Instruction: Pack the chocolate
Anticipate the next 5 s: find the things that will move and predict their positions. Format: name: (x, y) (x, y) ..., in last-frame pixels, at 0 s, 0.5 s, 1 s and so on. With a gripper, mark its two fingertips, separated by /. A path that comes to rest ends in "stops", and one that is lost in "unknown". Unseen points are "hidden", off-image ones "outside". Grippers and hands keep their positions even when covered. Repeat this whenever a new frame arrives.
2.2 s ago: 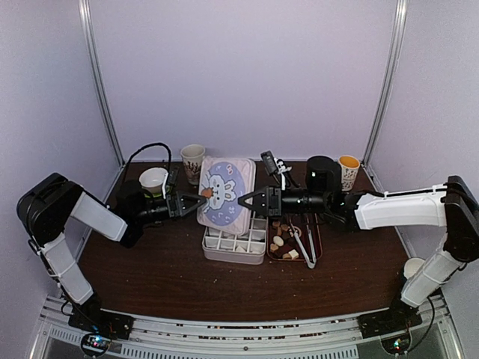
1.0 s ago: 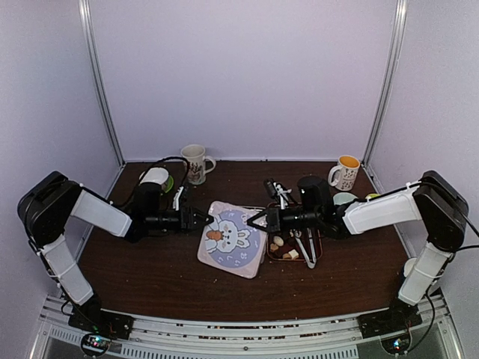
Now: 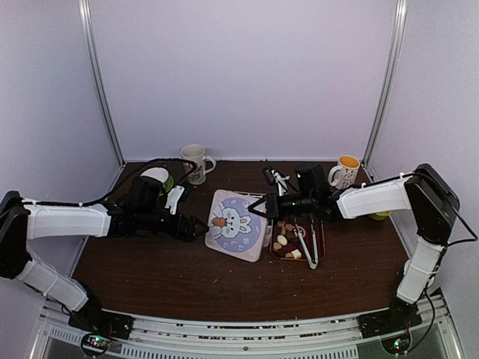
pink tin lid with rabbit picture: (237, 225) (239, 221) (242, 207) (256, 195) (255, 200) (254, 204) (255, 214) (261, 227) (262, 233) stops
robot's left gripper: (189, 221)/(208, 230) (189, 236)/(208, 250) (187, 227)/(207, 241) (187, 224)/(207, 238) (192, 221)/(212, 234) (189, 215)/(210, 227) (181, 200)/(203, 205) (193, 191)/(212, 194) (187, 187)/(208, 192) (174, 191)/(193, 191) (178, 193)/(195, 193)
robot's right gripper: (251, 208)/(254, 208) (252, 204)/(254, 204) (256, 190)/(257, 191) (272, 178)/(273, 180) (272, 189)/(277, 192) (274, 196)/(281, 197) (270, 206)/(285, 203) (273, 206)/(293, 200) (277, 180)/(300, 174) (284, 187)/(306, 185) (286, 200)/(310, 200)

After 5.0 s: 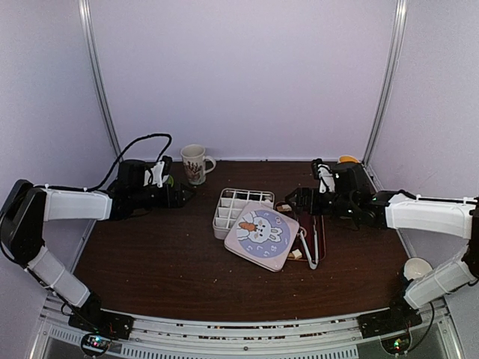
pink tin lid with rabbit picture: (262, 234) (262, 234) (262, 234) (262, 234) (260, 234) (257, 228) (251, 215) (245, 206) stops
robot's left gripper: (178, 193)/(195, 193) (195, 197)/(212, 199) (212, 209)/(225, 212) (228, 224)/(238, 225) (233, 225)/(240, 225) (230, 222)/(237, 222) (226, 196)/(233, 196) (224, 199)/(230, 198) (215, 195)/(226, 194) (211, 202)/(223, 200) (216, 214)/(222, 212)
robot's right gripper: (286, 200)/(310, 200) (285, 220)/(306, 227) (281, 234)/(300, 244) (276, 237)/(292, 246) (275, 237)/(288, 245) (274, 231)/(286, 238) (268, 205)/(280, 211) (262, 202)/(275, 207) (264, 207)/(275, 212) (262, 210)/(273, 214) (261, 217)/(272, 220)

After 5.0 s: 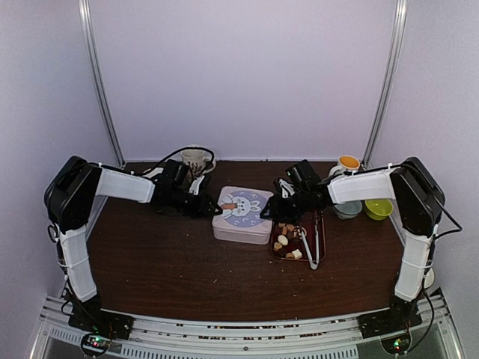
pink tin lid with rabbit picture: (244, 209) (240, 217) (237, 221) (237, 221) (237, 221) (237, 221) (237, 221) (237, 221) (237, 221) (243, 226) (244, 233)
pink tin box with dividers: (244, 216) (240, 224) (237, 228) (237, 228) (237, 228) (237, 228) (237, 228) (237, 228) (237, 228) (243, 234) (244, 240)
robot's left gripper: (216, 215)/(222, 213) (209, 225)/(214, 223) (199, 222)/(210, 219) (215, 195)/(215, 195) (222, 197)/(222, 197) (218, 195)/(218, 195) (219, 197)/(219, 197) (211, 200)/(217, 199) (212, 211)/(218, 209) (215, 234)/(222, 232) (205, 238)/(216, 235)
robot's right gripper: (260, 217)/(271, 220) (256, 228)/(267, 229) (263, 219)/(277, 221) (265, 202)/(266, 202) (264, 202)/(264, 202) (264, 198)/(264, 198) (263, 200)/(264, 200) (265, 207)/(271, 209) (260, 213)/(267, 216) (258, 213)/(267, 215) (248, 216)/(258, 217)

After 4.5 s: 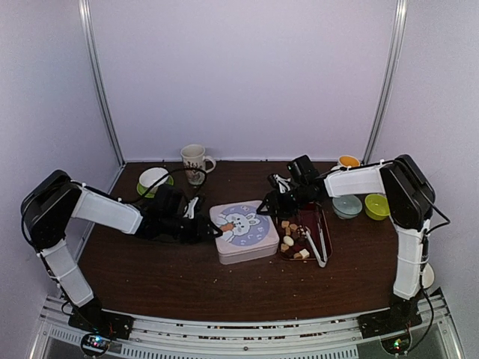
pink tin lid with rabbit picture: (243, 227) (244, 233) (244, 233) (244, 234) (244, 235) (243, 237) (238, 239) (238, 238) (239, 237) (236, 235) (235, 234)
pink tin box with dividers: (243, 234) (244, 241) (244, 241) (244, 241) (244, 242) (243, 244) (238, 247) (238, 245) (238, 244) (236, 243) (235, 241)
robot's left gripper: (215, 237)/(222, 234) (202, 235)/(214, 232) (200, 236)/(211, 232) (204, 234)/(209, 231) (204, 234)/(208, 232) (205, 233)/(208, 231) (205, 225)/(214, 221) (196, 241)/(203, 238) (214, 224)/(218, 223) (211, 227)/(216, 224) (209, 226)/(215, 223)
robot's right gripper: (257, 212)/(266, 215) (248, 216)/(258, 217) (251, 219)/(261, 220) (256, 220)/(264, 221) (257, 223)/(265, 224) (259, 224)/(267, 225) (259, 243)/(269, 245) (257, 244)/(267, 246) (257, 249)/(268, 252) (256, 235)/(268, 239) (254, 225)/(266, 229)

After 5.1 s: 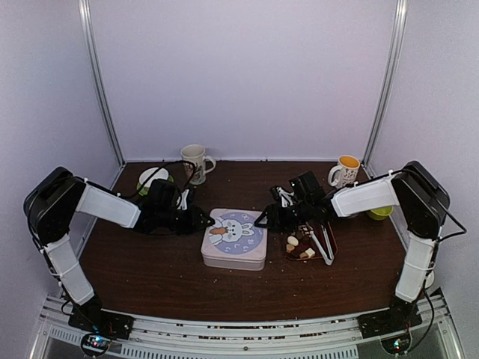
robot's left gripper: (209, 225)/(214, 222) (208, 209)/(208, 209) (216, 219)/(216, 219) (212, 229)/(212, 229) (209, 244)/(209, 244) (206, 252)/(206, 252) (192, 242)/(192, 242) (141, 195)/(166, 196) (114, 183)/(143, 193) (96, 199)/(122, 202) (97, 193)/(123, 195)
robot's right gripper: (255, 224)/(267, 228) (264, 202)/(264, 203) (264, 220)/(264, 220) (264, 230)/(264, 230) (263, 240)/(263, 240) (259, 250)/(259, 250) (304, 211)/(305, 211) (336, 186)/(362, 184) (343, 177)/(374, 173) (356, 188)/(384, 187) (359, 189)/(385, 190)

